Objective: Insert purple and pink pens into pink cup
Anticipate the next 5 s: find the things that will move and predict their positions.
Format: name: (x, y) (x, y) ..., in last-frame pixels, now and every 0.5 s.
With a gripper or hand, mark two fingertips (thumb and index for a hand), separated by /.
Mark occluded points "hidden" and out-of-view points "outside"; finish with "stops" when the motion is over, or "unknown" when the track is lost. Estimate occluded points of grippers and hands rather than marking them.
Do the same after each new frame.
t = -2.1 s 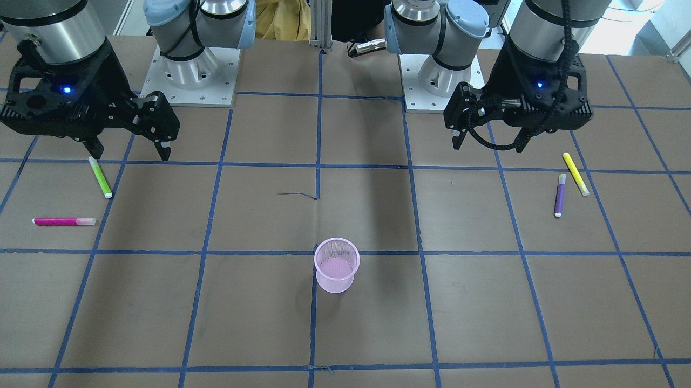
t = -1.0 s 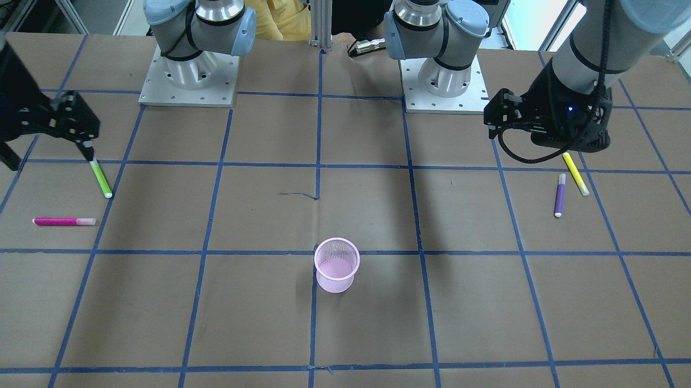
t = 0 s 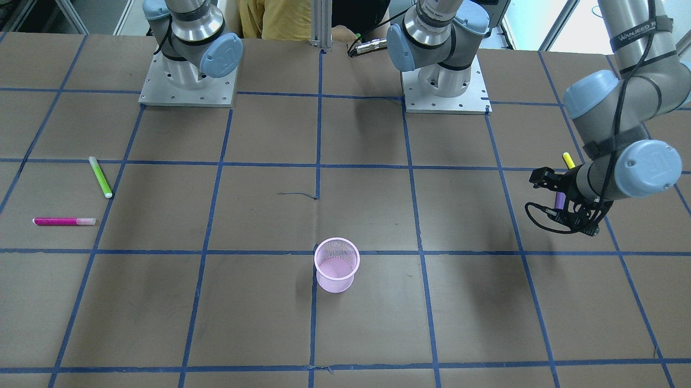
pink pen: (64, 222) (64, 222) (64, 222) (64, 222) (64, 222) (60, 222) (56, 221) (39, 214) (70, 204) (141, 207) (215, 221)
human hand: (355, 38)/(351, 43) (362, 33)/(361, 39) (368, 28)/(370, 35) (375, 23)/(380, 30) (384, 14)/(392, 21) (392, 13)/(399, 18) (398, 14)/(407, 16) (402, 9)/(410, 12) (401, 7)/(409, 10) stops
robot's left gripper: (574, 199)/(536, 184) (578, 219)/(543, 204) (573, 219)/(540, 203) (573, 217)/(541, 201) (571, 214)/(545, 202) (560, 212)/(551, 207) (564, 218)/(557, 215) (565, 218)/(558, 215) (561, 213)/(554, 210) (559, 206)/(552, 202) (550, 203)/(543, 199)
robot's right gripper: outside (8, 187)/outside (29, 207)/(12, 242) (43, 208)/(33, 239) (51, 211)/(45, 236) (53, 219)/(51, 228) (49, 219)/(47, 225) (13, 207)/(10, 214) (37, 197)/(34, 204) (123, 191)/(120, 200) (205, 206)/(201, 213)

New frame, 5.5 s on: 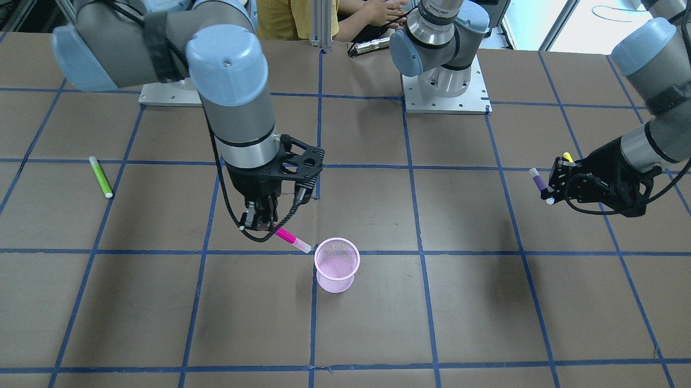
pink pen: (287, 236) (300, 241) (314, 247) (327, 255) (331, 259) stops
purple pen: (541, 185) (539, 187) (537, 189) (535, 187) (507, 190) (467, 197) (428, 208) (390, 233) (352, 257) (345, 258) (344, 260)
human hand: (394, 9)/(404, 15) (396, 10)/(406, 16) (397, 12)/(408, 17) (396, 12)/(407, 16) (391, 16)/(401, 20) (385, 21)/(393, 26) (381, 25)/(388, 31) stops
robot's left gripper: (547, 200)/(541, 196) (549, 201)/(543, 198) (547, 203)/(541, 199) (545, 200)/(539, 196) (543, 195)/(537, 191) (507, 192)/(500, 187) (435, 220)/(426, 215) (376, 254)/(367, 250) (357, 273)/(348, 270) (356, 266)/(348, 263) (360, 266)/(352, 263)
robot's right gripper: (270, 220)/(267, 227) (303, 235)/(302, 242) (309, 238)/(308, 245) (315, 238)/(314, 248) (287, 230)/(278, 259) (207, 200)/(181, 232) (173, 163)/(129, 186) (205, 164)/(146, 174) (207, 170)/(148, 176) (202, 168)/(143, 171) (202, 158)/(146, 159)

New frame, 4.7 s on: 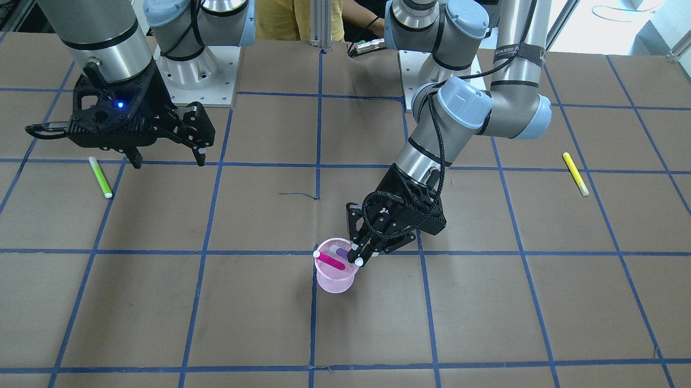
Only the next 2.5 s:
robot's left gripper: (357, 264)/(349, 261) (360, 267)/(352, 265) (381, 271)/(345, 259) (423, 231)/(374, 223) (503, 140)/(449, 139) (515, 145)/(462, 147)

